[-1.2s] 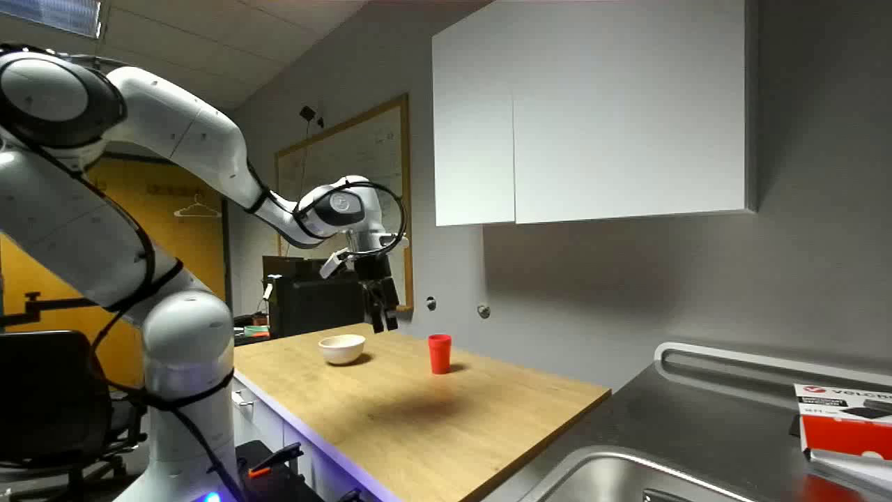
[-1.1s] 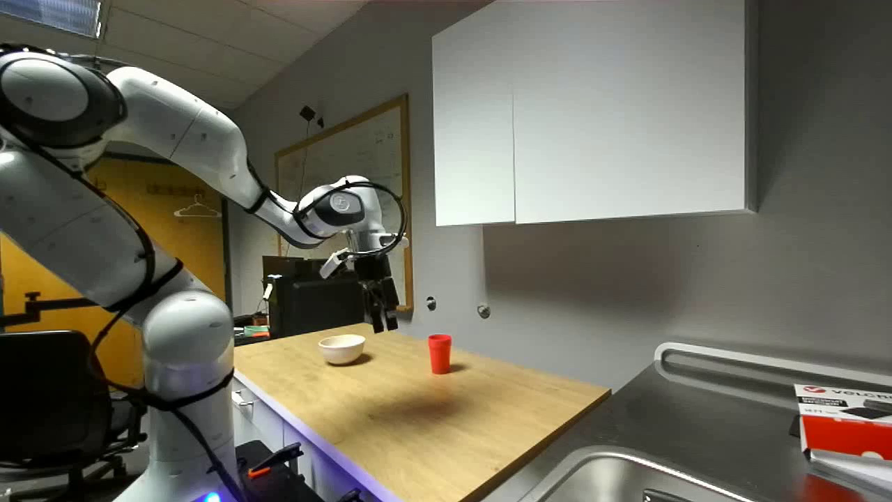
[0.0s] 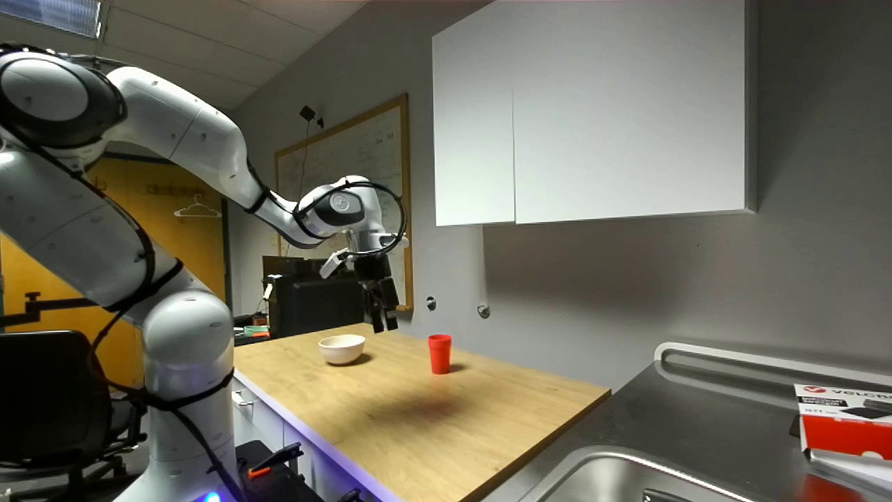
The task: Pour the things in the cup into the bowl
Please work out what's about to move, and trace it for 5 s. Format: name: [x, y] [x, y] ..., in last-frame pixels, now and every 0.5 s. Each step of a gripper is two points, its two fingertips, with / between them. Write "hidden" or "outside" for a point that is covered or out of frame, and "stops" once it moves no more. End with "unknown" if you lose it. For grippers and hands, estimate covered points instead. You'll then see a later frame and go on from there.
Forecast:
gripper: [394, 328]/[381, 331] [394, 328]/[381, 331] [394, 329]/[381, 333] [401, 327]/[388, 330] [418, 315]/[404, 317] [436, 311]/[421, 310] [446, 322]/[433, 318] [451, 336]/[438, 331] [454, 352]/[445, 347] [453, 352]/[450, 351] [447, 341]/[446, 341]

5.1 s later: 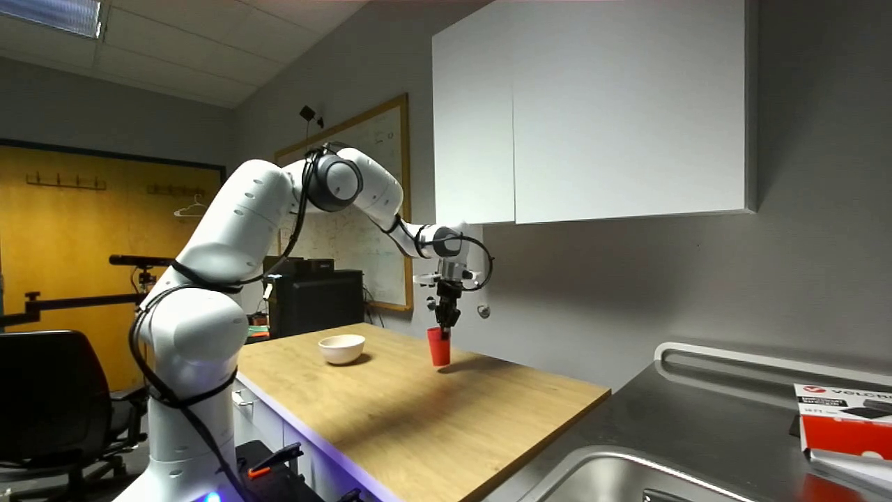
red plastic cup: [439, 346] [417, 333] [385, 328] [367, 327] [358, 324] [349, 321] [347, 320] [344, 320] [344, 312] [346, 299] [346, 292]
gripper: [445, 339]/[444, 339] [422, 323]/[421, 323] [388, 314]/[387, 314] [370, 315]/[369, 316] [356, 315]/[355, 317] [345, 305]/[345, 306] [333, 313]/[333, 315] [333, 312]/[333, 314] [336, 300]/[336, 302] [336, 288]/[336, 290] [334, 283]/[335, 284]

